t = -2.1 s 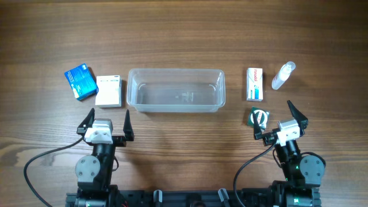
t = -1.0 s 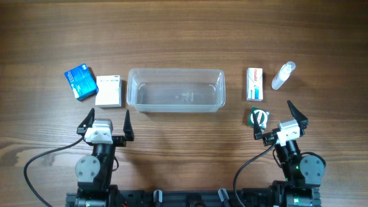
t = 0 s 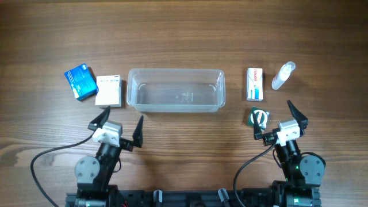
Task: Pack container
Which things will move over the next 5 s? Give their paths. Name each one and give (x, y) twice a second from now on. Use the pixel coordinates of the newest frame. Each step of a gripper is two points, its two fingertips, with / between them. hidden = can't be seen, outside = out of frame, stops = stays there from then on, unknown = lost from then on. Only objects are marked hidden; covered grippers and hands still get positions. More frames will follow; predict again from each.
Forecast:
white medicine box: (109, 91) (109, 91) (109, 91) (109, 91) (109, 91) (109, 91) (109, 91) (109, 91) (109, 91) (105, 85) (107, 73)
robot's left gripper: (111, 107)/(141, 116) (94, 103)/(127, 107) (72, 74)/(106, 70) (80, 82)/(109, 75) (87, 81)/(114, 76) (94, 88)/(119, 87) (97, 90)/(122, 90) (99, 89)/(120, 89) (102, 94)/(121, 94) (100, 91)/(118, 91) (92, 74)/(112, 72)

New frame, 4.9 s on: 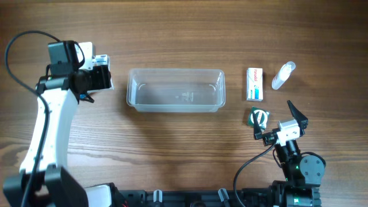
white medicine box: (99, 73) (138, 75) (149, 87) (149, 88) (149, 90) (149, 91) hidden hidden (146, 92) stops
robot's left gripper: (90, 76)/(110, 74) (130, 75)/(150, 76) (141, 89)/(160, 90) (139, 90)/(158, 90) (141, 90)/(156, 91) (162, 91)/(162, 91) (158, 94)/(158, 94) (159, 88)/(159, 88) (142, 87)/(142, 87) stops

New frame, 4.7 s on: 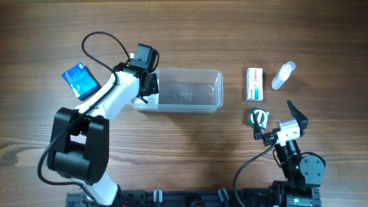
blue box: (80, 81) (80, 81) (80, 81) (80, 81) (80, 81) (80, 81) (81, 81) (80, 78) (80, 63) (130, 59) (156, 73)
robot's left gripper: (145, 89)/(145, 89) (140, 73)/(141, 73) (57, 81)/(85, 64) (65, 86)/(89, 70) (68, 83)/(91, 68) (70, 83)/(92, 69) (73, 87)/(93, 73) (75, 85)/(90, 75) (66, 67)/(83, 56) (121, 56)/(142, 52) (158, 77)/(178, 77)

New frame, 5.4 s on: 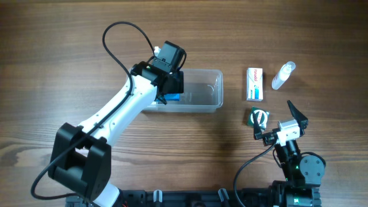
blue box: (168, 86) (168, 88) (169, 88) (169, 92) stops
robot's left gripper: (159, 83)/(178, 83) (160, 87)/(178, 87) (161, 85)/(179, 85) (159, 87)/(180, 87) (164, 87)/(175, 87) (167, 86)/(167, 86) (64, 77)/(89, 59) (48, 86)/(72, 65) stops
robot's right gripper: (254, 112)/(286, 102) (254, 112)/(286, 102) (254, 112)/(286, 102) (254, 112)/(286, 102) (254, 112)/(286, 102) (254, 112)/(286, 102) (254, 112)/(286, 102) (254, 112)/(286, 102) (251, 112)/(281, 101) (265, 95)/(292, 100) (248, 108)/(272, 118)

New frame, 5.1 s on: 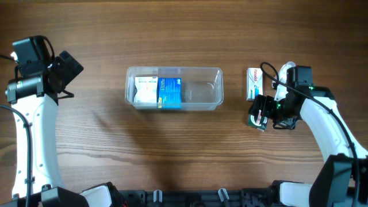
robot's right gripper: (250, 112)/(273, 121) (247, 110)/(270, 115) (247, 108)/(272, 116) (246, 115)/(269, 123) (249, 116)/(265, 120) (248, 120)/(268, 125) (253, 114)/(268, 118) (215, 70)/(232, 72) (181, 84)/(197, 84) (183, 88)/(198, 87) (186, 88)/(201, 88)

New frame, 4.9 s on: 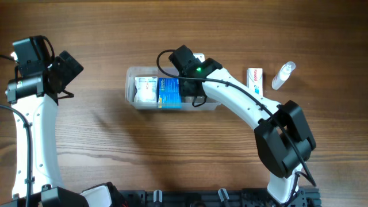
robot's right gripper: (186, 88)/(201, 87) (185, 88)/(201, 87) (187, 92)/(202, 92) (185, 92)/(200, 91) (183, 92)/(202, 91) (194, 92)/(195, 92) (207, 89)/(207, 89) (204, 89)/(204, 89) (204, 89)/(204, 89) (203, 90)/(203, 90) (199, 61)/(204, 61)

